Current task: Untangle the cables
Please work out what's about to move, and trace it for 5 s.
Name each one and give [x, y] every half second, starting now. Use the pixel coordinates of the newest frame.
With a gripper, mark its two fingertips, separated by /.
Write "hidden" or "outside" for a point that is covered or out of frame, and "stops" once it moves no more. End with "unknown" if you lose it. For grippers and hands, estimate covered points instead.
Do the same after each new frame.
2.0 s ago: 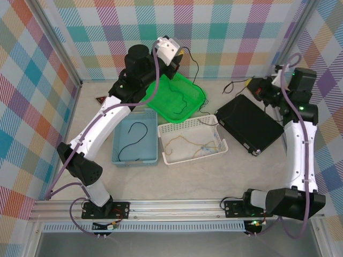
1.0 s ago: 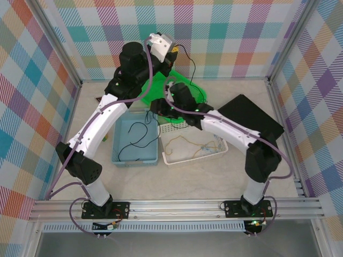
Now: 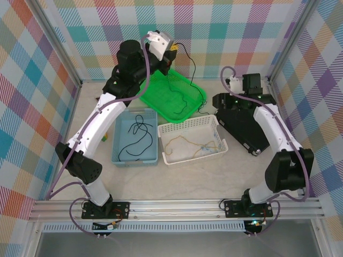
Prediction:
long black cable: [194, 78] [190, 74] [185, 59] [189, 61] [190, 62] [189, 59] [185, 57] [177, 66] [188, 62] [211, 53] [218, 59]
short green cable: [203, 102] [196, 105] [185, 104] [188, 103] [189, 105] [200, 99] [226, 88] [238, 84] [243, 70] [240, 50] [228, 50]
robot's left gripper: [175, 46]/[176, 46] [174, 36]/[174, 36] [170, 12]/[170, 12] [176, 14]/[177, 14] [178, 14]/[178, 15] [172, 19]/[172, 19] [116, 24]/[116, 24] [105, 50]/[105, 51] [113, 68]/[113, 68] [127, 70]/[141, 80] [152, 59]/[162, 77]
robot's right gripper: [213, 101]/[223, 101] [214, 105]/[221, 102] [212, 111]/[218, 105] [196, 115]/[199, 103] [187, 116]/[188, 107] [192, 108]/[192, 108] [227, 93]/[227, 93] [242, 89]/[242, 89] [249, 82]/[249, 82] [239, 55]/[239, 55] [231, 58]/[231, 58]

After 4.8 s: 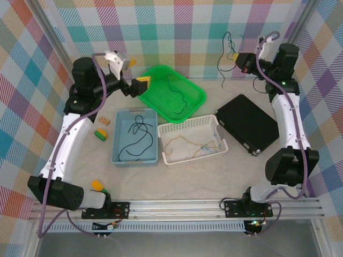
long black cable: [225, 57] [208, 62] [194, 76] [188, 78] [186, 70] [176, 61] [160, 54] [149, 55] [131, 77] [122, 102] [118, 127]
short green cable: [234, 47] [219, 53] [207, 64] [202, 65] [168, 85] [156, 91] stops
robot's left gripper: [136, 62]/[149, 78] [174, 56]/[180, 75] [179, 49]/[184, 65] [183, 60]/[183, 60] [180, 50]/[180, 50] [170, 37]/[170, 38] [147, 20]/[147, 20] [136, 27]/[137, 28] [114, 51]/[114, 51] [108, 79]/[109, 79] [107, 93]/[129, 99]
robot's right gripper: [234, 56]/[234, 56] [221, 63]/[221, 63] [210, 74]/[210, 74] [206, 74]/[206, 74] [205, 66]/[205, 65] [212, 67]/[219, 66] [215, 80]/[223, 82] [207, 86]/[213, 88] [209, 88]/[216, 90] [208, 92]/[215, 94] [209, 97]/[217, 99]

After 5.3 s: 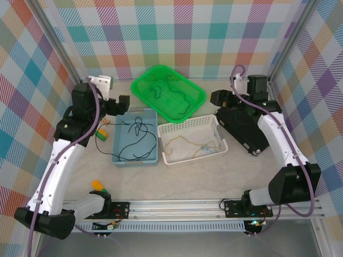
robot's left gripper: [100, 92]/[124, 96] [104, 95]/[126, 96] [101, 104]/[118, 97] [107, 100]/[123, 93] [99, 101]/[117, 96] [89, 123]/[106, 115] [88, 132]/[105, 124] [102, 132]/[119, 128] [112, 129]/[130, 128] [108, 128]/[127, 127] [99, 130]/[120, 127]
robot's right gripper: [210, 98]/[218, 100] [206, 97]/[214, 98] [168, 83]/[176, 84] [163, 85]/[172, 86] [178, 94]/[189, 93] [232, 111]/[248, 113] [241, 119]/[258, 122] [237, 123]/[254, 126] [227, 122]/[243, 122] [223, 123]/[239, 121] [223, 123]/[239, 121]

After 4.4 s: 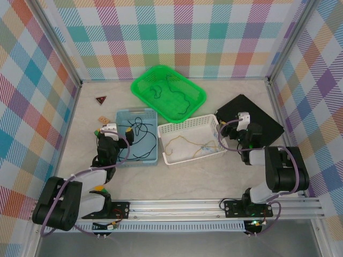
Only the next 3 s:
robot's left gripper: [109, 129]/[128, 128] [102, 129]/[122, 126] [105, 133]/[124, 131] [109, 127]/[128, 126] [108, 123]/[126, 122] stops

